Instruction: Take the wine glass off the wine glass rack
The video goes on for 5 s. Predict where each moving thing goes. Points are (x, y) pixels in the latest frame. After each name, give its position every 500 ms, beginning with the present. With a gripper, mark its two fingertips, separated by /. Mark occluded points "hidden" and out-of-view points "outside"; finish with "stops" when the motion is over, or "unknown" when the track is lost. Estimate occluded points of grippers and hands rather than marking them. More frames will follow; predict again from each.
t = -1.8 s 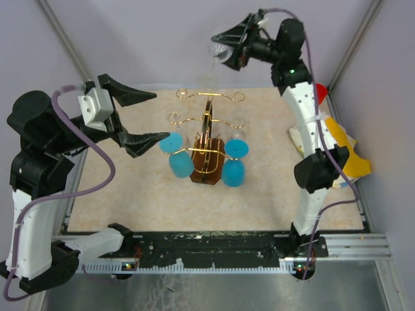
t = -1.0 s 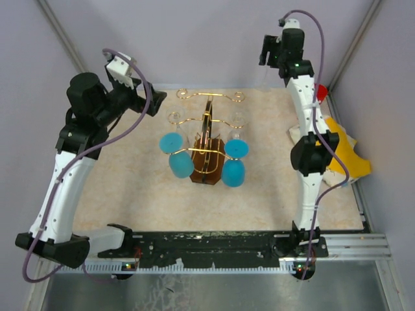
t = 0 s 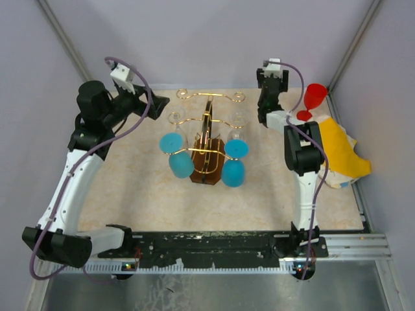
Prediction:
clear wine glass: (237, 128) (237, 128) (237, 128) (237, 128) (237, 128) (237, 128) (237, 128) (242, 128) (244, 128) (237, 128) (236, 114)
robot's left gripper: (147, 89)/(168, 98) (150, 91)/(170, 100) (152, 92)/(171, 101) (153, 95)/(172, 103) (149, 100)/(168, 108) (146, 108)/(166, 113) (144, 109)/(164, 113) (144, 109)/(164, 113) (144, 109)/(164, 114) (144, 110)/(164, 114) (142, 106)/(162, 110)
robot's right gripper: (269, 75)/(285, 76) (270, 84)/(285, 85) (266, 95)/(286, 97) (271, 93)/(292, 96) (272, 106)/(281, 108) (250, 110)/(256, 113) (243, 115)/(247, 118) (243, 115)/(243, 115) (246, 116)/(246, 116) (241, 118)/(241, 118) (234, 108)/(234, 108)

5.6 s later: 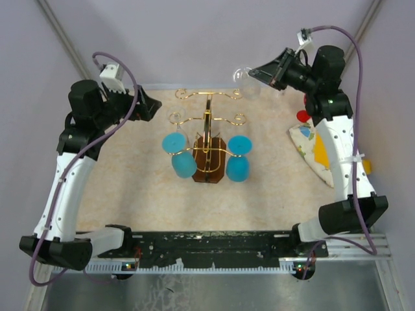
clear wine glass: (248, 84) (216, 93) (196, 103) (184, 106) (172, 110) (170, 109) (168, 107) (153, 96) (121, 73) hidden hidden
robot's left gripper: (139, 99)/(160, 102) (152, 89)/(166, 87) (159, 95)/(166, 87) (169, 109)/(174, 98) (170, 111)/(174, 98) (172, 111)/(175, 98) (173, 112)/(175, 101) (154, 94)/(157, 84) (115, 75)/(126, 68) (96, 96)/(112, 90) (93, 104)/(108, 98)
robot's right gripper: (250, 73)/(250, 73) (194, 105)/(194, 105) (191, 133)/(191, 133) (180, 139)/(180, 139) (173, 143)/(173, 143) (172, 143)/(172, 142) (169, 146)/(169, 139) (190, 146)/(200, 110) (214, 143)/(232, 111) (227, 123)/(251, 102) (233, 125)/(256, 110)

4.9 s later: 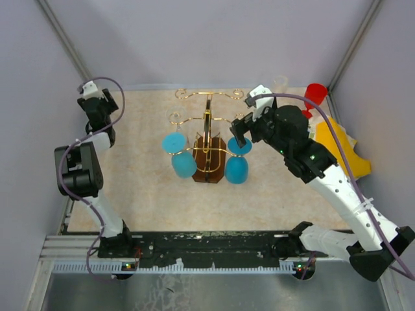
robot's left gripper: (93, 103)/(108, 97) (91, 104)/(105, 98) (94, 109)/(108, 102) (95, 110)/(112, 101) (94, 109)/(112, 100) (93, 103)/(112, 94) (92, 91)/(110, 81) (94, 89)/(112, 78) (97, 91)/(115, 80) stops
robot's right gripper: (231, 127)/(254, 110) (229, 120)/(252, 106) (229, 118)/(252, 105) (226, 119)/(245, 108) (205, 103)/(216, 100) (182, 111)/(190, 110) (177, 111)/(185, 110) (178, 117)/(188, 117) (173, 118)/(183, 118) stops

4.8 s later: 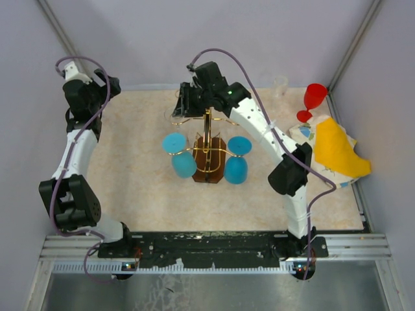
clear wine glass: (180, 128) (184, 128) (188, 127) (185, 126) (189, 124) (189, 112) (167, 105) (147, 118) (137, 127) (145, 128) (149, 128)
robot's left gripper: (99, 89)/(117, 79) (100, 89)/(117, 79) (100, 89)/(118, 79) (101, 90)/(118, 80) (102, 91)/(119, 80) (110, 92)/(125, 82) (123, 92)/(135, 80) (143, 119)/(146, 101) (149, 129)/(148, 109) stops
robot's right gripper: (174, 116)/(181, 116) (178, 114)/(179, 114) (178, 114)/(179, 115) (171, 114)/(172, 115) (182, 119)/(183, 119) (187, 105)/(187, 105) (163, 97)/(164, 97) (141, 116)/(141, 116) (138, 126)/(138, 126) (147, 132)/(148, 132) (153, 136)/(153, 136)

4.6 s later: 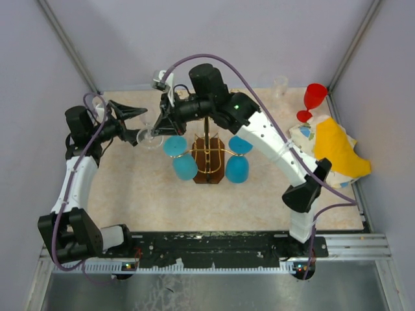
clear wine glass: (148, 128) (149, 128) (149, 129) (145, 130) (144, 130) (134, 116) (111, 84) (134, 98) (140, 101) stops
robot's left gripper: (150, 129)/(146, 110) (151, 128)/(145, 109) (151, 125)/(146, 110) (152, 125)/(147, 110) (153, 125)/(148, 110) (138, 105)/(132, 93) (113, 69)/(113, 62) (130, 85)/(140, 82) (135, 88)/(147, 86) (135, 80)/(148, 79) (134, 86)/(147, 85)
robot's right gripper: (151, 134)/(151, 133) (153, 137)/(153, 136) (151, 140)/(151, 139) (150, 141)/(150, 140) (150, 146)/(150, 142) (174, 159)/(180, 134) (201, 151)/(214, 122) (202, 150)/(215, 126) (208, 149)/(222, 127) (214, 146)/(229, 126) (212, 146)/(226, 127)

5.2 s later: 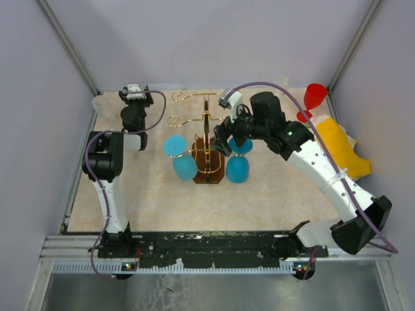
blue wine glass: (181, 158) (181, 158) (181, 158) (181, 158) (181, 158) (180, 152) (179, 150) (179, 148) (173, 143) (172, 143) (178, 150)
robot's left gripper: (132, 86)/(147, 85) (130, 87)/(151, 86) (118, 80)/(140, 77) (110, 83)/(133, 79) (116, 98)/(137, 92) (117, 102)/(138, 96) (118, 104)/(139, 99) (118, 104)/(139, 99) (118, 106)/(139, 101) (118, 107)/(139, 102) (118, 109)/(139, 103)
robot's right gripper: (212, 145)/(226, 127) (212, 145)/(226, 126) (201, 139)/(211, 132) (187, 148)/(197, 147) (181, 148)/(188, 147) (180, 146)/(181, 146) (179, 144)/(179, 144) (181, 142)/(181, 142) (173, 134)/(173, 134) (166, 137)/(166, 137) (179, 144)/(179, 144)

